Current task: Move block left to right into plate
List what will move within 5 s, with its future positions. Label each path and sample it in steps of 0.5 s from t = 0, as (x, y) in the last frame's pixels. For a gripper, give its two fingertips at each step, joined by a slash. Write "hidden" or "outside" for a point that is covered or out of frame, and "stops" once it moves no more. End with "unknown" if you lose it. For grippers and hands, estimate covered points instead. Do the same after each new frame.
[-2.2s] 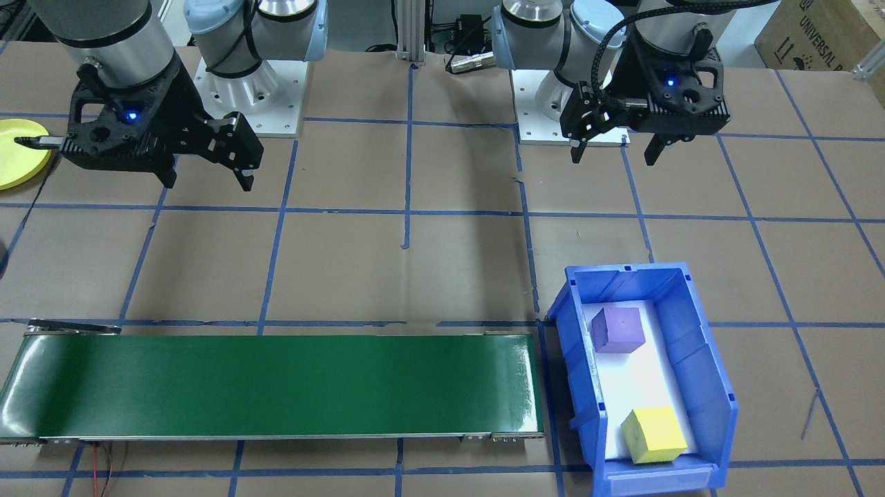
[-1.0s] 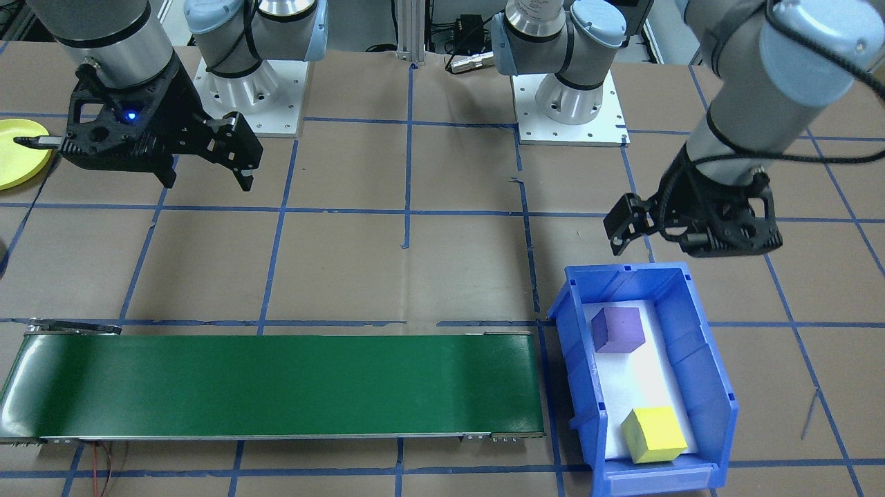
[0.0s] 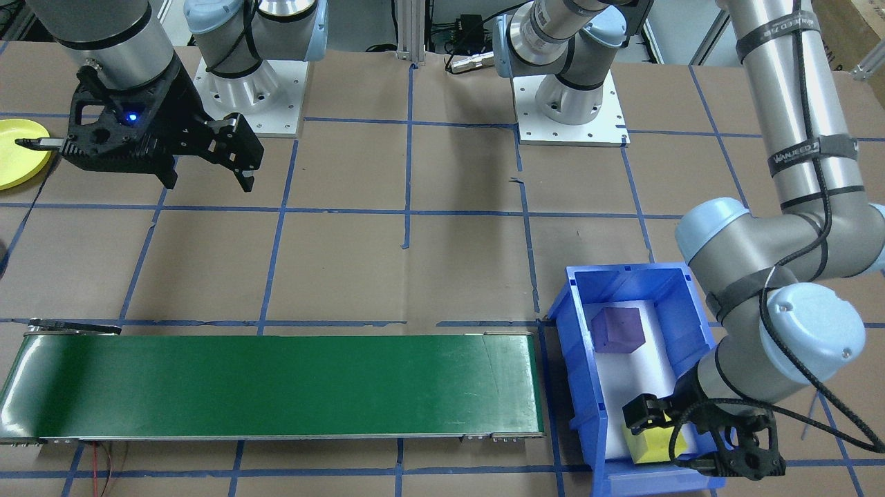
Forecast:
yellow block: (654, 433) (654, 433) (657, 423) (664, 392) (661, 363) (548, 360) (495, 374) (476, 375) (461, 374) (438, 373) (417, 373)
left gripper: (172, 188)/(249, 191) (173, 188)/(251, 191) (174, 188)/(252, 191) (174, 189)/(252, 191) (174, 189)/(251, 192) (172, 190)/(248, 193) (169, 191)/(245, 193) (167, 191)/(243, 194) (161, 192)/(237, 195) (132, 197)/(208, 202) (104, 253)/(173, 250)
right gripper: (632, 429)/(702, 439) (625, 438)/(692, 441) (624, 433)/(687, 433) (635, 401)/(695, 401) (634, 373)/(692, 373) (519, 370)/(576, 370) (465, 378)/(525, 378) (461, 369)/(528, 368) (484, 354)/(557, 353) (593, 326)/(665, 329) (593, 327)/(660, 330)

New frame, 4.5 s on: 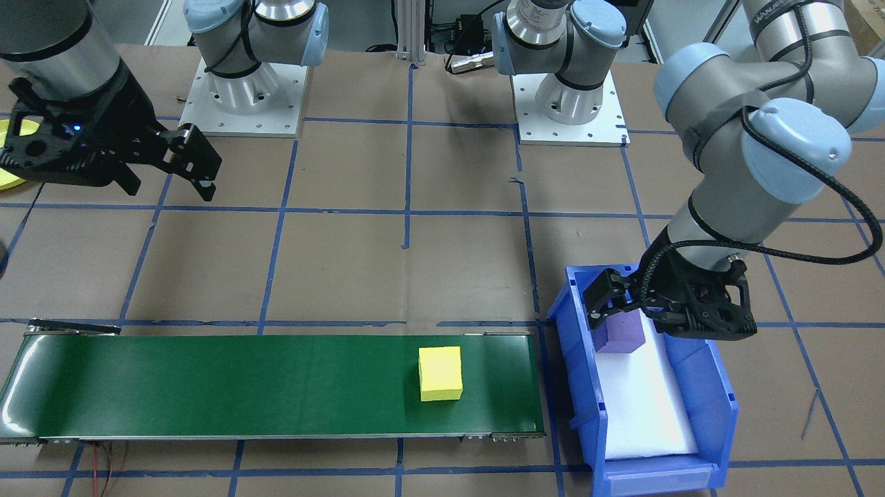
yellow block: (440, 373) (418, 373) (397, 374) (375, 374) (353, 374) (330, 374) (308, 374) (286, 374) (263, 374) (239, 374) (216, 374)
purple block: (618, 329) (618, 329) (618, 329) (618, 329) (629, 325) (641, 320) (603, 328) (544, 341) (518, 353) (491, 365) (465, 374)
left gripper: (134, 193)/(210, 199) (105, 250)/(176, 247) (77, 307)/(141, 296) (48, 363)/(106, 344) (55, 372)/(108, 355) (65, 378)/(113, 363) (72, 376)/(118, 365) (77, 371)/(123, 363) stops
right gripper: (593, 326)/(665, 329) (593, 327)/(660, 329) (592, 328)/(655, 330) (592, 329)/(650, 331) (605, 328)/(661, 330) (619, 327)/(673, 328) (579, 337)/(633, 337) (515, 352)/(572, 352) (496, 330)/(560, 332) (477, 308)/(548, 313) (467, 269)/(543, 277)

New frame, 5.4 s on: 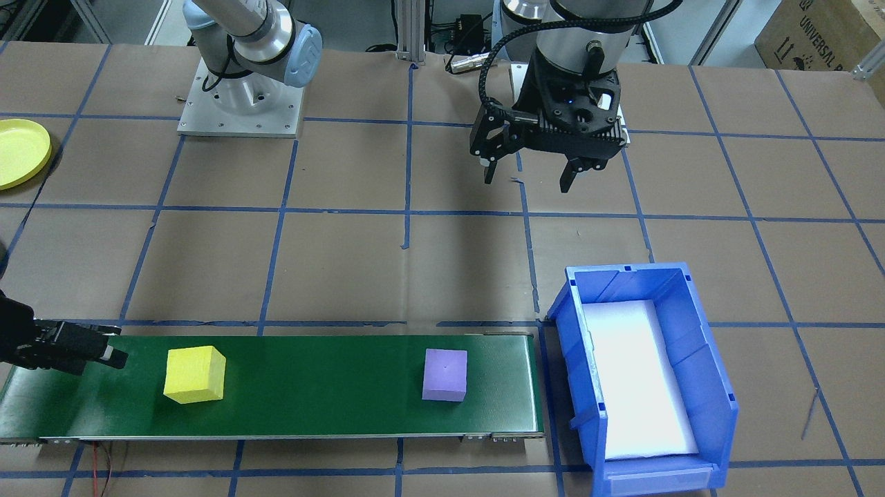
yellow block: (195, 374) (172, 374) (148, 374) (123, 374) (100, 374) (77, 375) (57, 376) hidden hidden hidden (3, 145)
purple block: (444, 374) (421, 375) (399, 376) (376, 376) (353, 376) (331, 376) (308, 376) (284, 376) (260, 376) (237, 376) (215, 377)
left gripper: (80, 371)/(126, 363) (77, 375)/(123, 366) (75, 378)/(120, 369) (74, 378)/(119, 369) (64, 378)/(112, 369) (51, 376)/(102, 370) (39, 376)/(93, 370) outside outside outside (0, 146)/(7, 141)
right gripper: (487, 182)/(564, 192) (516, 175)/(592, 181) (545, 169)/(620, 171) (557, 170)/(633, 172) (562, 171)/(638, 173) stops

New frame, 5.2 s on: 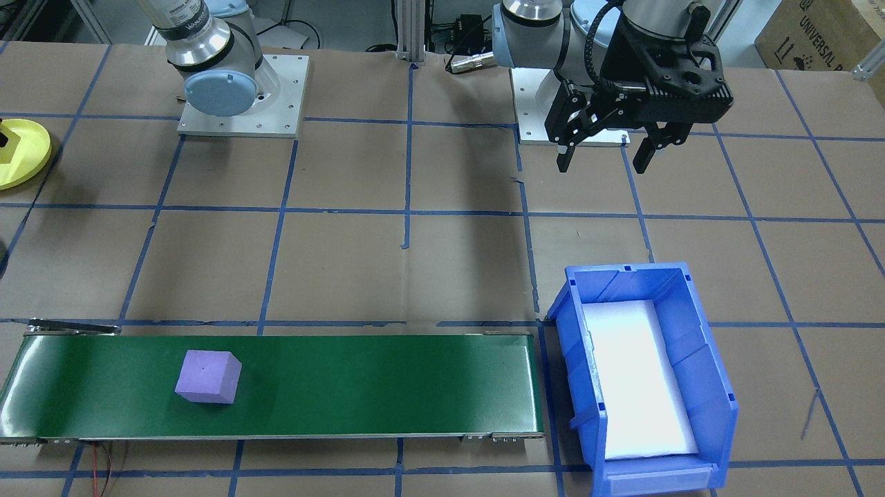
purple block: (207, 377) (184, 377) (162, 376) (140, 376) (115, 376) (93, 376) (70, 374) (45, 366) (19, 358) (3, 352) hidden
left gripper: (0, 146)/(7, 141) (0, 146)/(13, 141) outside outside (0, 369)/(32, 355) (18, 378)/(55, 368) (36, 386)/(76, 381) (22, 375)/(54, 367) (9, 363)/(31, 354) (0, 355)/(17, 345) outside

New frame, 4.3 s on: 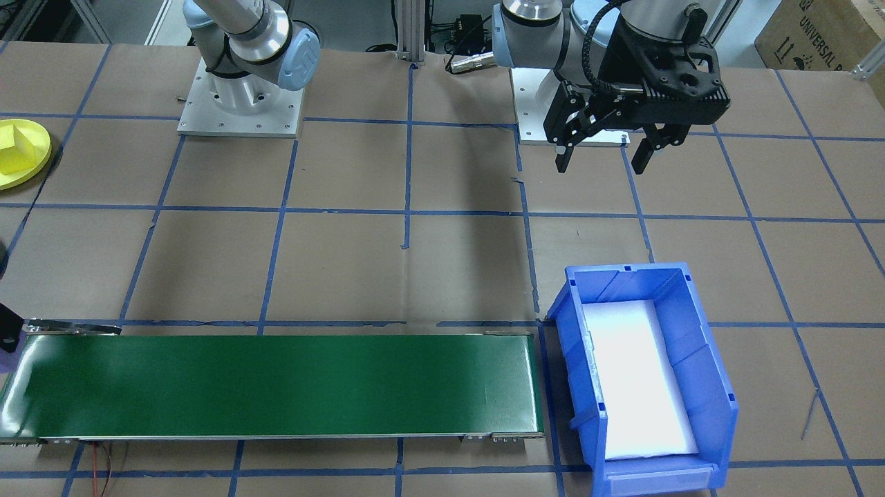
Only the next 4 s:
left gripper: (0, 355)/(17, 345) outside outside outside outside outside outside (213, 175)/(292, 167) (190, 163)/(270, 159)

